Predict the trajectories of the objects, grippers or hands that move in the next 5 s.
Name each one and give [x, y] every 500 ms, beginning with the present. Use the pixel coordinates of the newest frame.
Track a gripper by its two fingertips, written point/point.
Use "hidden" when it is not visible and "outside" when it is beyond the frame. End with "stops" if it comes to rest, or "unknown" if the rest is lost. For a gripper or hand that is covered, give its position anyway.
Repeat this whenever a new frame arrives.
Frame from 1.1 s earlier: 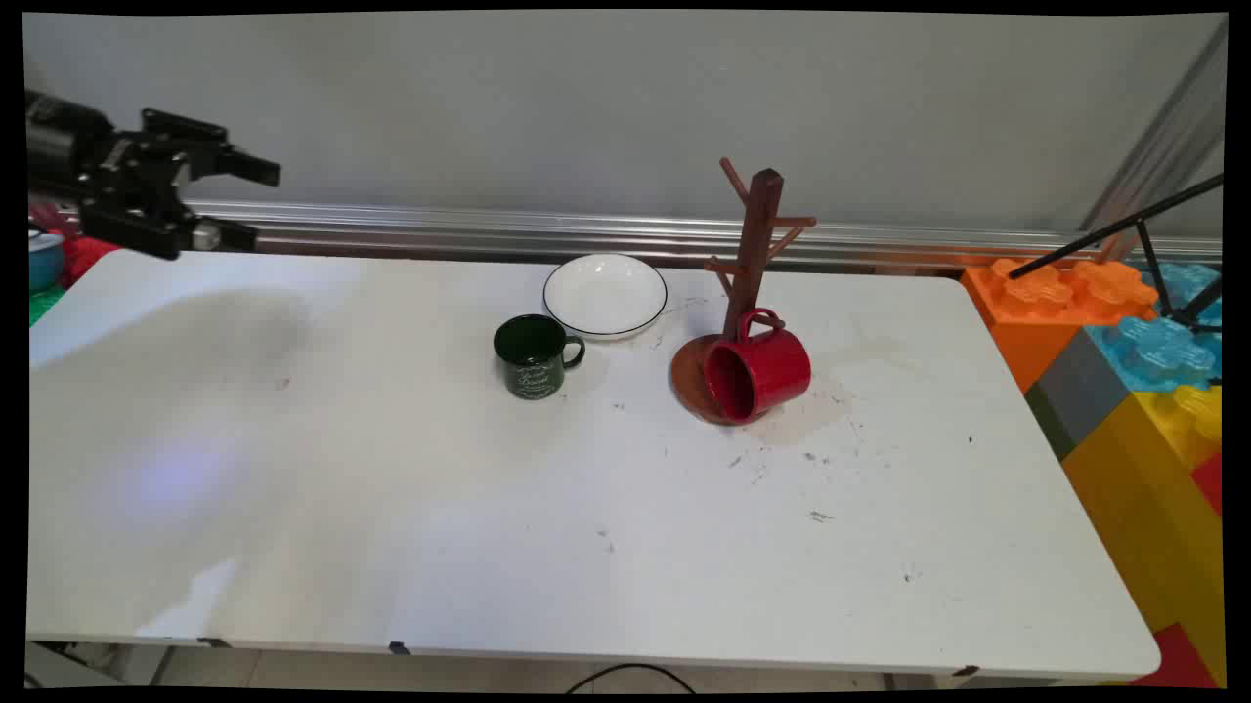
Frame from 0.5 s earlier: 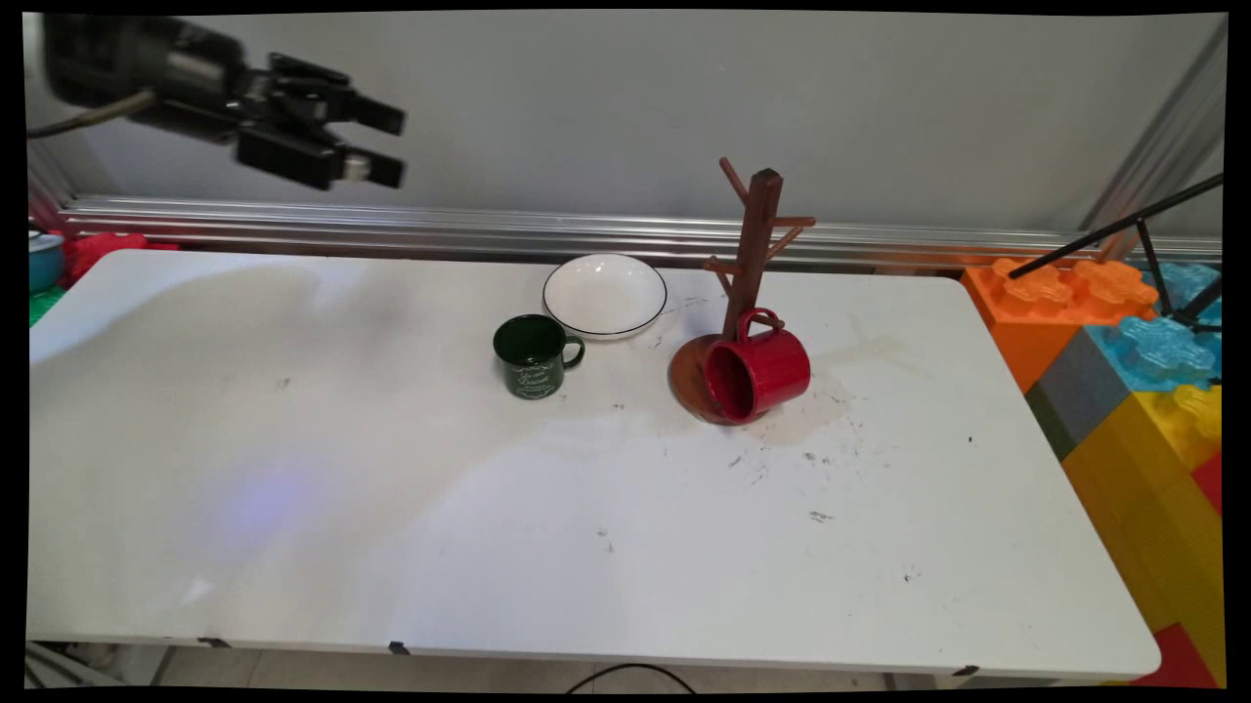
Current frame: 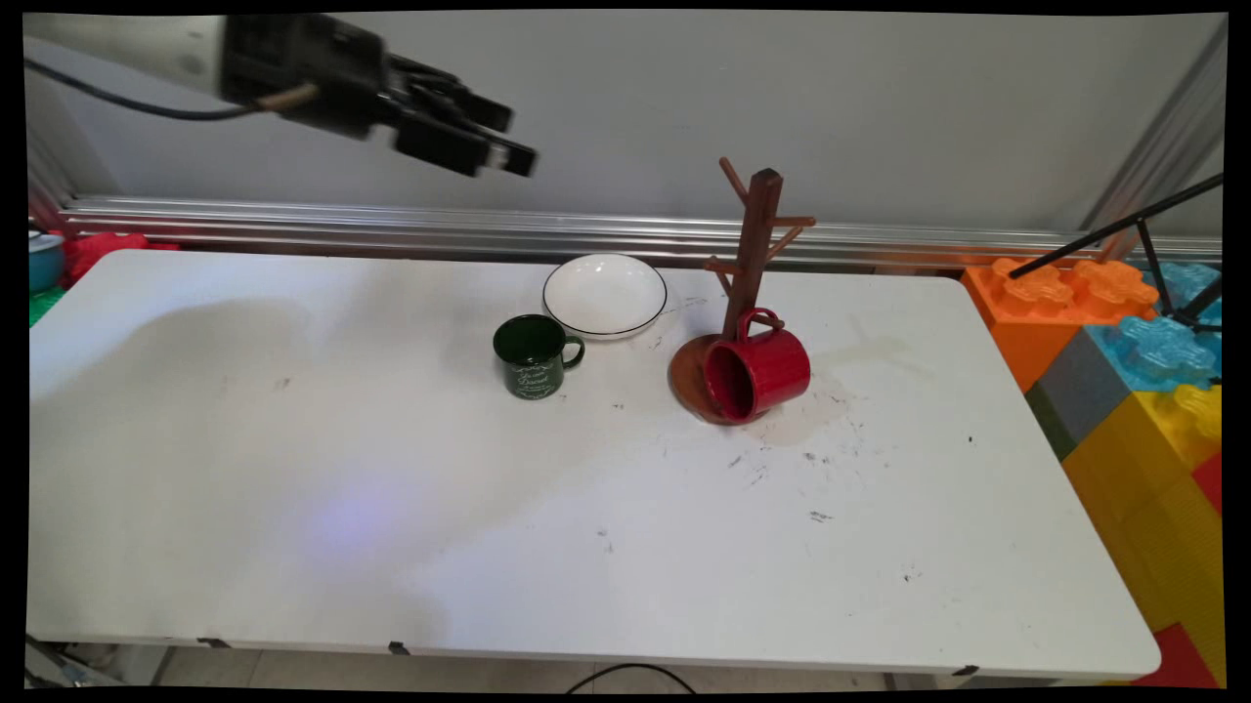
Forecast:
robot gripper: [534, 162]/[510, 117] [670, 210]/[626, 169] [744, 277]/[691, 238] [768, 334]/[712, 295] [780, 379]/[720, 340] [779, 402]/[721, 360] [791, 412]/[733, 366] [806, 418]/[748, 369] [809, 408]/[762, 369] [789, 389]/[783, 383] [804, 389]/[799, 383]

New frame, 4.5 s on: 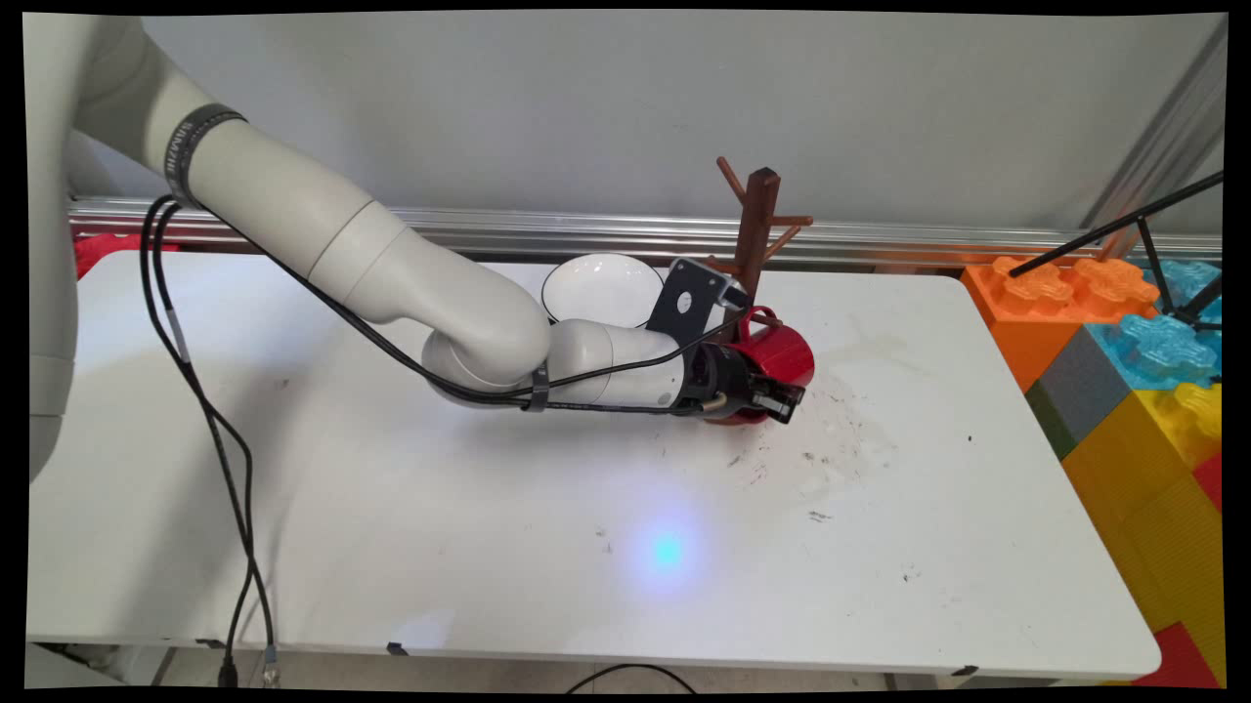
red mug: [764, 367] [780, 366] [794, 365] [796, 367] [789, 368] [725, 361] [654, 358] [559, 377] [529, 402] [537, 425] [554, 435]
robot gripper: [788, 389]/[782, 383] [803, 389]/[798, 383] [817, 390]/[812, 384] [820, 396]/[814, 389] [813, 402]/[807, 394] [739, 400]/[735, 391] [657, 402]/[656, 392] [551, 423]/[554, 413] [516, 444]/[520, 434] [525, 464]/[528, 454] [543, 474]/[546, 465]

